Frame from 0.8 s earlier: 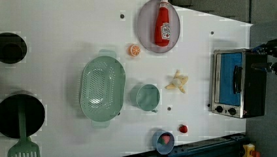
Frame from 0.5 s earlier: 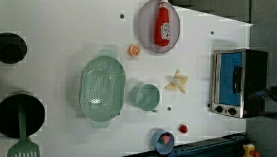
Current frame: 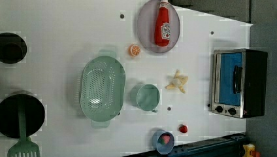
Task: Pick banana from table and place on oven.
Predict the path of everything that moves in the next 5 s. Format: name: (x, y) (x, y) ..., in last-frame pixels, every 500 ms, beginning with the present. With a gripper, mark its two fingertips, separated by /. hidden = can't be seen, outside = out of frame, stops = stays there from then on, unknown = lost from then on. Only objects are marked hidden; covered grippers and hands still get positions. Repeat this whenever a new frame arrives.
peeled toy banana: (177, 82) (177, 82) (177, 82) (178, 82) (178, 82) (179, 81) (193, 81) (253, 74) hidden hidden (264, 88)
black robot gripper: outside (221, 75)/(231, 92) (198, 76)/(208, 91) (180, 77)/(191, 89) (179, 79)/(186, 88) (177, 81)/(182, 87) (190, 82)/(193, 86) (252, 74)/(255, 80) outside outside (260, 88)/(266, 93)

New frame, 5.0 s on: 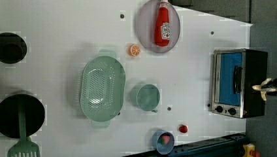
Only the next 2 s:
black robot gripper: (260, 88)/(266, 93) outside outside outside (246, 65)/(258, 86)

